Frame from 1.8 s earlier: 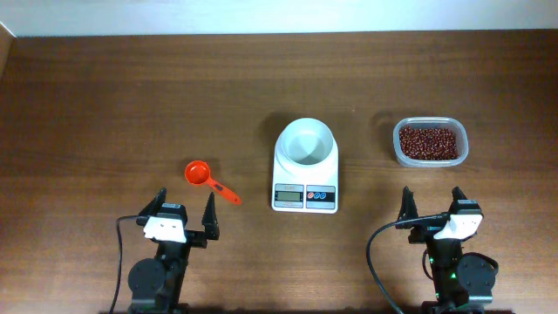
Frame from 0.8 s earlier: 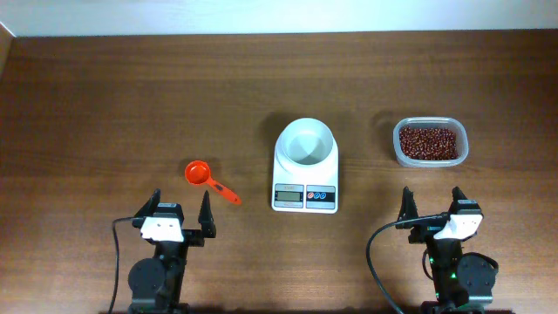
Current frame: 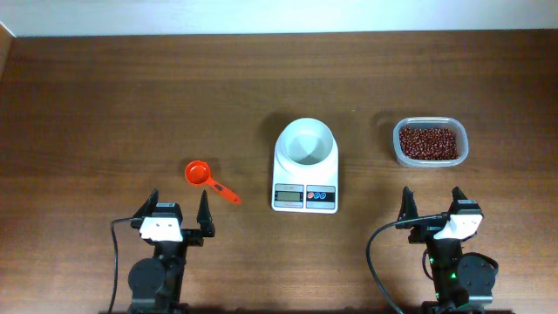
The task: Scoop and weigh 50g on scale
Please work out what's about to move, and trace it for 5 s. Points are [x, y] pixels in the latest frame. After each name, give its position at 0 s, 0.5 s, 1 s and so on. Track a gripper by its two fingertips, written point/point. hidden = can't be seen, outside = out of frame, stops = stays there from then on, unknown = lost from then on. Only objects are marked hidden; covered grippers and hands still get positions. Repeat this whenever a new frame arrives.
robot's left gripper: [159, 191]/[205, 192] [159, 191]/[205, 192] [149, 196]/[198, 197] [149, 189]/[198, 189] [152, 195]/[200, 195] [155, 184]/[203, 185] [189, 182]/[231, 193] [164, 193]/[200, 174] [180, 184]/[203, 168] [194, 176]/[194, 176] [195, 196]/[198, 186]

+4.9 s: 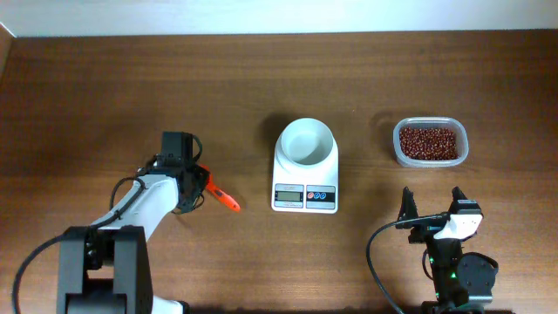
orange measuring scoop: [210, 186] [209, 186] [207, 187] [210, 187] [214, 187] [217, 188] [217, 188] [217, 188] [217, 198] [218, 210] [218, 223]
robot's left gripper: [196, 189]/[196, 189] [188, 196]/[203, 177] [190, 184]/[198, 180] [188, 184]/[188, 184] [198, 189]/[198, 189] [201, 189]/[201, 189] [201, 189]/[201, 189] [201, 190]/[201, 190] [202, 198]/[202, 198] [202, 199]/[202, 199] [202, 227]/[202, 227]
robot's right gripper: [407, 190]/[452, 189] [407, 190]/[452, 189] [407, 190]/[452, 189] [407, 190]/[452, 189] [407, 190]/[452, 189] [407, 190]/[452, 189] [407, 190]/[452, 189] [396, 191]/[424, 191] [386, 209]/[377, 205] [355, 193]/[358, 196] [298, 224]/[310, 224]

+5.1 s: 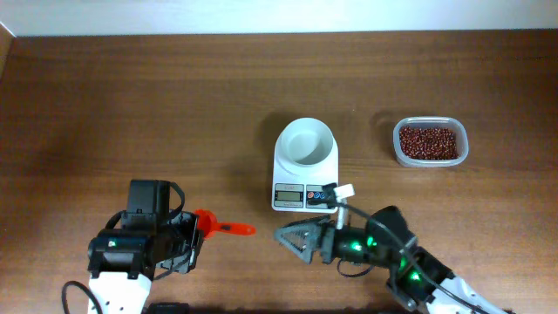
orange measuring scoop: [218, 225] [239, 226] [260, 227] [274, 230] [293, 230] [351, 216] [383, 189] [409, 167] [409, 167] [408, 166] [402, 161]
robot's left gripper: [203, 237]/[203, 236] [225, 242]/[225, 242] [240, 234]/[240, 234] [247, 235]/[247, 235] [237, 255]/[258, 215] [245, 227]/[276, 200] [304, 190]/[304, 190] [312, 194]/[312, 194] [313, 192]/[313, 192] [310, 194]/[310, 194] [289, 200]/[296, 200]
robot's right gripper: [278, 232]/[291, 226] [261, 238]/[271, 232] [262, 234]/[270, 233] [267, 232]/[267, 232] [290, 231]/[290, 231] [364, 238]/[364, 238] [408, 181]/[408, 181] [409, 177]/[409, 177] [409, 177]/[409, 177] [409, 177]/[409, 177] [407, 171]/[407, 171]

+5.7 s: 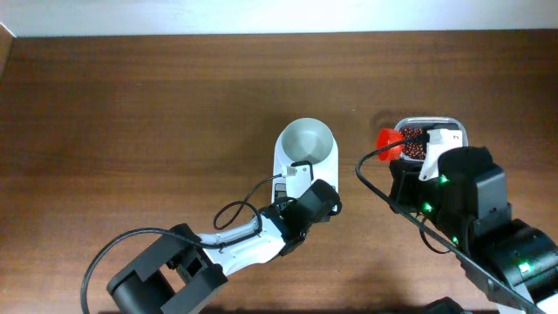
orange measuring scoop: [393, 154] [393, 151] [391, 148] [389, 142] [382, 126] [387, 133] [410, 174] [404, 174] [384, 183] [393, 161] [399, 154]
robot's left gripper: [313, 195]/[313, 195] [310, 193]/[310, 193] [311, 193]/[311, 193] [297, 196]/[301, 196] [209, 178]/[251, 205] [222, 176]/[253, 218] [223, 168]/[247, 211] [231, 167]/[254, 210] stops
robot's right gripper: [393, 163]/[394, 163] [392, 160]/[392, 160] [392, 157]/[392, 157] [390, 152]/[390, 152] [380, 134]/[380, 134] [384, 144]/[384, 144] [412, 187]/[413, 187] [405, 187]/[406, 187] [389, 195]/[389, 195] [397, 174]/[397, 174] [400, 166]/[400, 166]

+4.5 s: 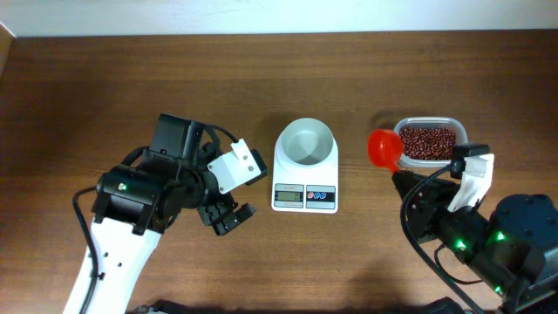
orange measuring scoop: [393, 161] [399, 154] [376, 161] [432, 173] [436, 157] [441, 144] [447, 147] [446, 143] [455, 146] [453, 140] [417, 134]
robot's right gripper: [397, 174]/[397, 174] [400, 166]/[400, 166] [376, 167]/[377, 167] [429, 182]/[430, 182] [436, 138]/[436, 138] [445, 143]/[445, 143] [440, 147]/[440, 147] [446, 145]/[447, 145] [461, 148]/[461, 148] [465, 149]/[465, 149] [434, 133]/[434, 133]

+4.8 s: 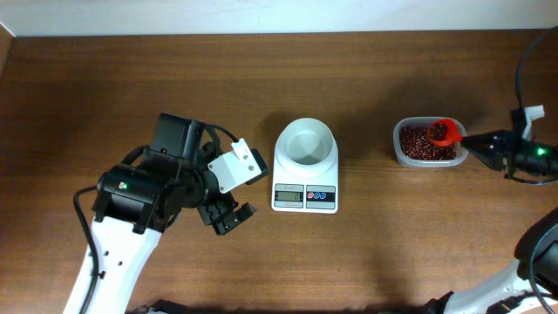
orange measuring scoop: [452, 135] [363, 131] [326, 131] [323, 134] [322, 135] [322, 136] [322, 137] [321, 135] [321, 133] [324, 126] [369, 131]
robot's right gripper: [461, 142]/[461, 142] [366, 132]/[366, 132] [334, 132]/[334, 132] [333, 134]/[333, 134] [330, 138]/[331, 138] [325, 143]/[325, 143] [327, 138]/[327, 138] [323, 137]/[323, 137] [325, 134]/[325, 134] [325, 133]/[325, 133] [355, 135]/[355, 135]

